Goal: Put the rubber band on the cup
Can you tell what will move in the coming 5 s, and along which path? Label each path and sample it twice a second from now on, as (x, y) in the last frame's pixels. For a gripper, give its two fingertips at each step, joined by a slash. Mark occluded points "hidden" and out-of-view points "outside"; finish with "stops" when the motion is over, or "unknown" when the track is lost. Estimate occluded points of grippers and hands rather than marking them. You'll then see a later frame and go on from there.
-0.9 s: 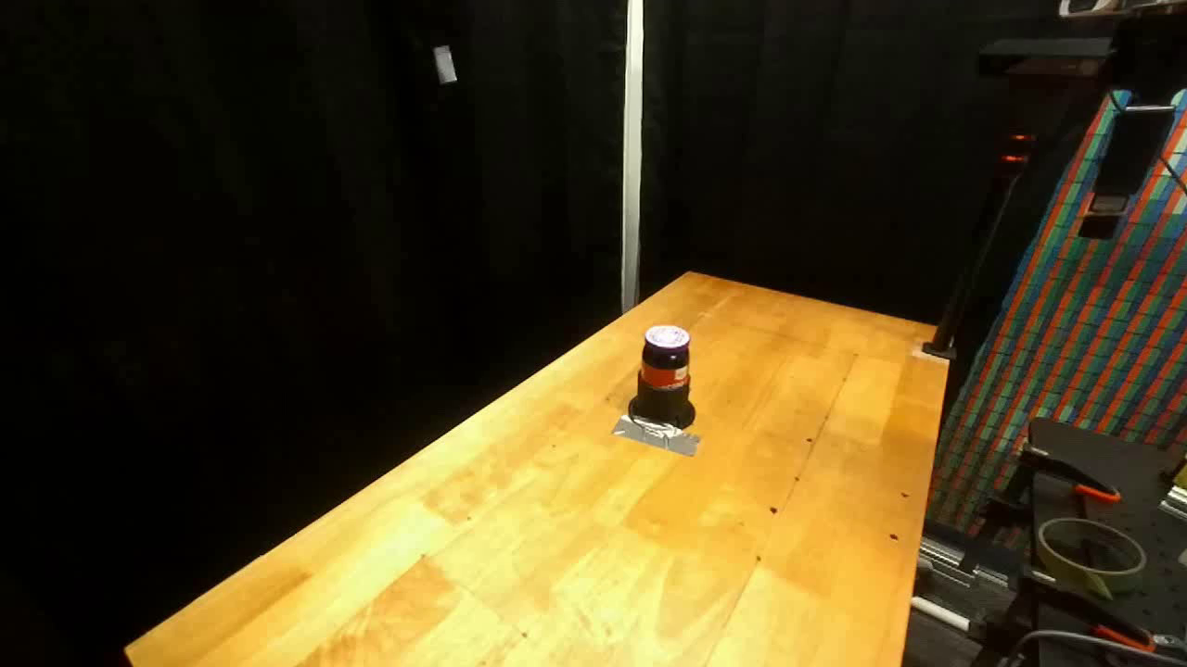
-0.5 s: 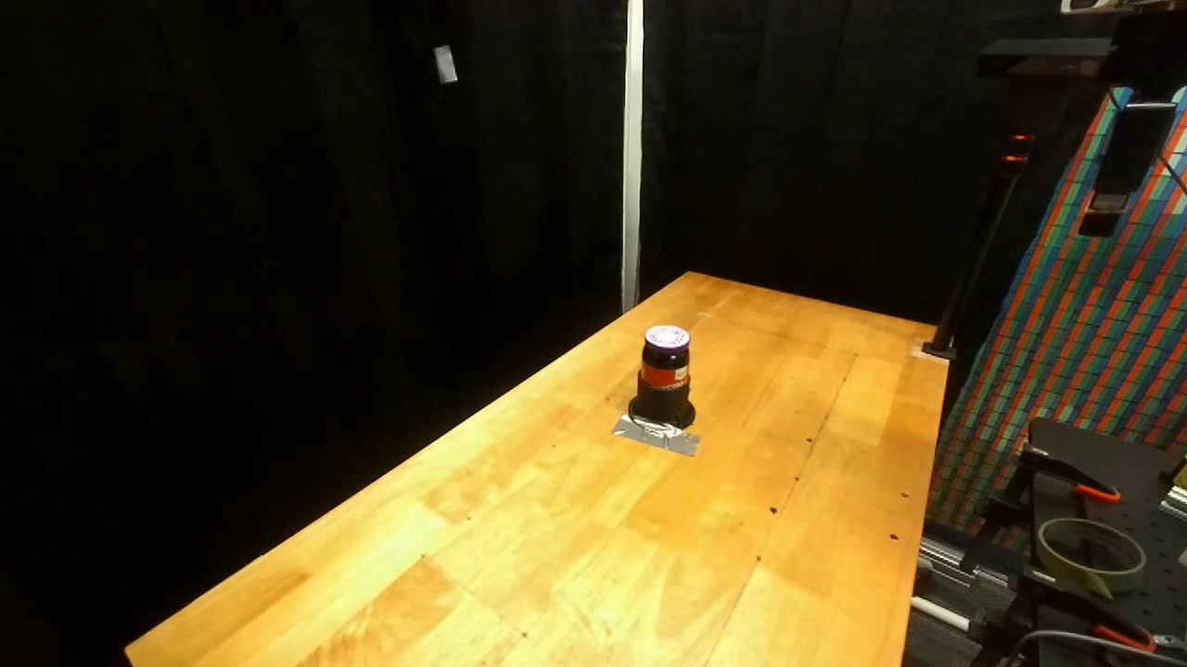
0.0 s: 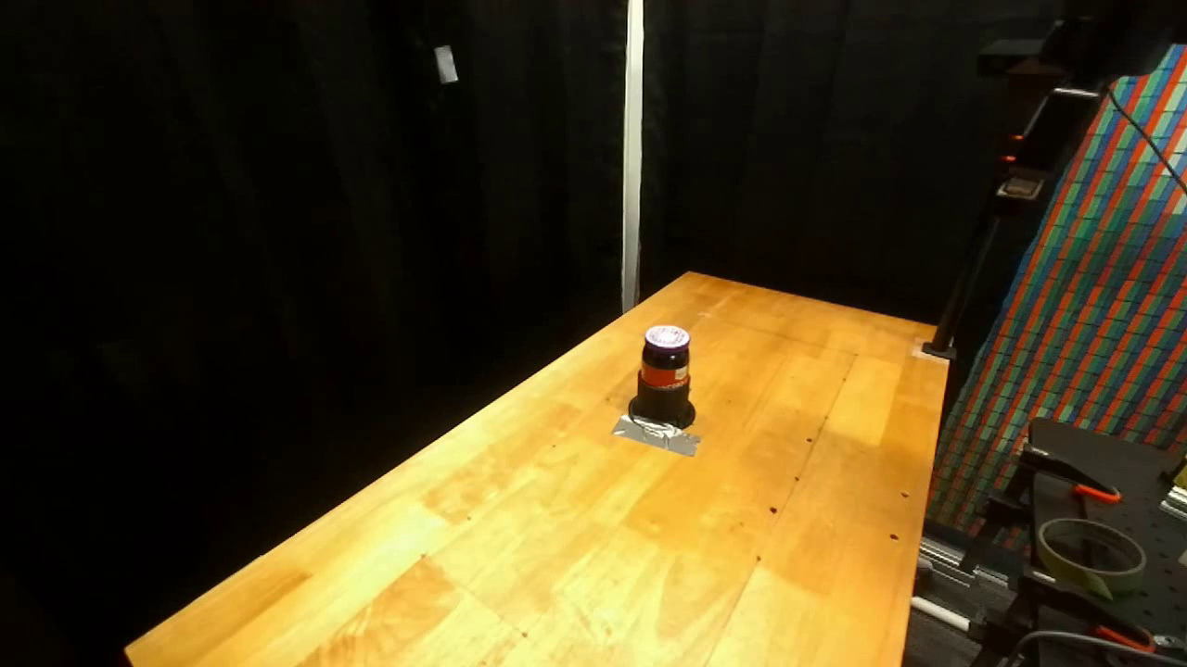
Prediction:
thin tan rubber band: (1022, 195) (819, 219) (741, 261) (672, 305) (660, 321) (664, 334) (661, 335) (657, 338) (661, 344) (672, 351) (683, 357)
gripper: (1022, 195)/(1009, 218) (826, 213)/(798, 236) (732, 268)/(697, 294) (687, 300)/(649, 323) (679, 317)/(640, 339) (681, 333)/(642, 356) (678, 335)/(639, 356) (674, 335)/(633, 354) (684, 348)/(642, 368) (698, 351)/(654, 372) (713, 356)/(670, 378)

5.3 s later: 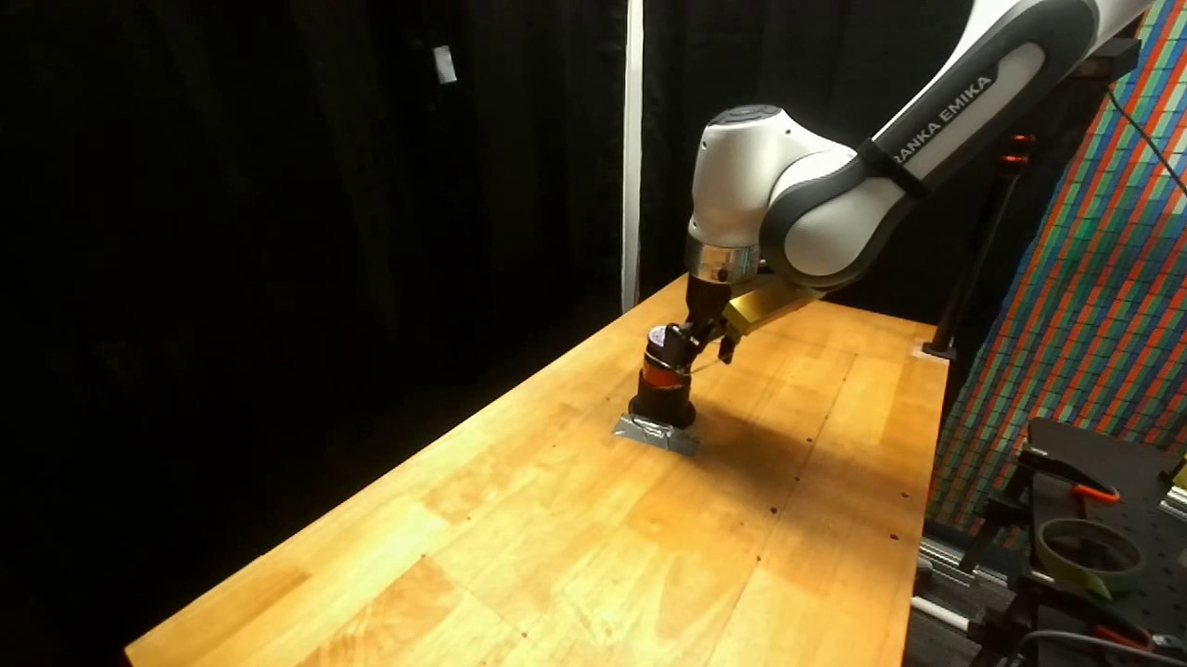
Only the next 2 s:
gripper: (725, 360)/(684, 381) (716, 371)/(699, 378) (707, 359)/(704, 360) (709, 346)/(707, 346) (718, 370)/(715, 370)

